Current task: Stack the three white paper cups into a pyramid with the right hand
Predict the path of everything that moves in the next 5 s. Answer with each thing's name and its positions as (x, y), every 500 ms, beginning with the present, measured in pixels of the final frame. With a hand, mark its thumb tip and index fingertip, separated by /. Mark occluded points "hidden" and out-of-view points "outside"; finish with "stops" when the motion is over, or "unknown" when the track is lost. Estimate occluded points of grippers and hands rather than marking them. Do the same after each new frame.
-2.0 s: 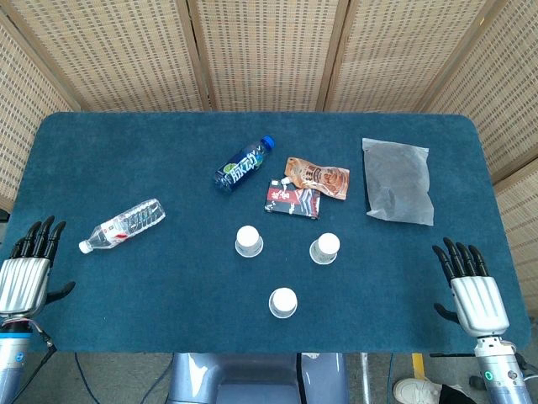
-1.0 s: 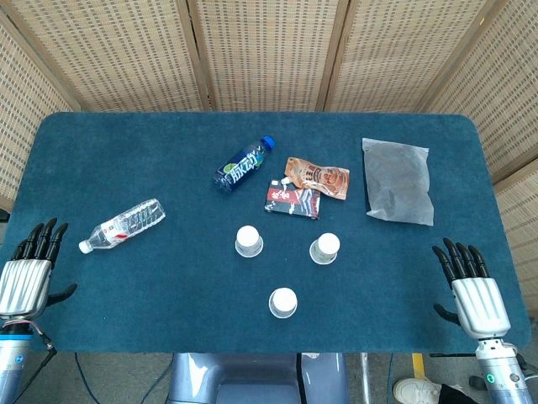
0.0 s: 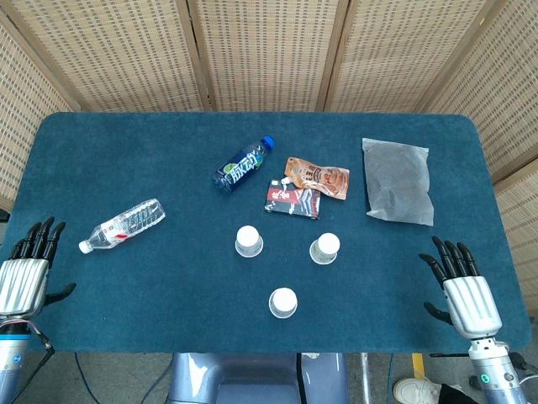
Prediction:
white paper cup: (283, 303) (283, 303) (283, 303) (283, 303) (283, 303) (283, 303) (284, 303) (281, 293) (278, 268) (281, 252) (285, 246)
right robot hand: (425, 304)/(419, 255) (372, 311)/(357, 274) (327, 317)/(309, 281) (313, 317)/(292, 279) (302, 317)/(281, 280) (295, 322)/(273, 287) (293, 318)/(277, 291) (290, 308)/(276, 283) (288, 284)/(273, 258) (289, 267)/(274, 240) (292, 259)/(278, 234)

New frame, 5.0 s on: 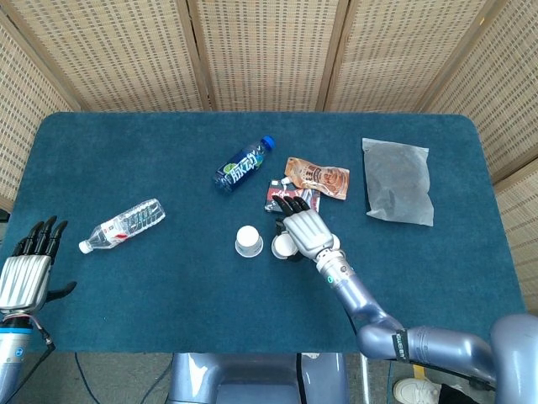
white paper cup: (249, 242) (249, 242) (249, 242) (249, 242) (249, 242) (249, 242) (249, 242) (249, 242) (249, 245) (239, 253) (248, 247)
right robot hand: (292, 258)/(278, 234) (292, 262)/(278, 232) (295, 266)/(278, 232) (291, 263)/(274, 227) (283, 261)/(263, 224) (268, 260)/(247, 222) (256, 259)/(234, 221) (252, 258)/(232, 221) (253, 260)/(238, 234) (247, 266)/(232, 242) (259, 265)/(242, 237)

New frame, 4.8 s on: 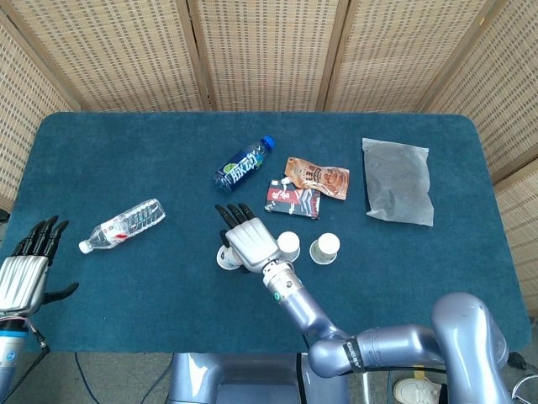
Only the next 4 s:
white paper cup: (233, 255) (265, 238) (291, 239) (305, 238) (311, 237) stops
left robot hand: (78, 284)/(68, 221) (80, 288)/(71, 225) (82, 290)/(75, 227) stops
right robot hand: (243, 270)/(226, 245) (278, 258)/(261, 228) (300, 256)/(282, 226) (315, 253)/(295, 223) (320, 252)/(299, 222) (320, 254)/(296, 220) (321, 257)/(294, 215) (334, 260)/(311, 204) (360, 259)/(343, 200)

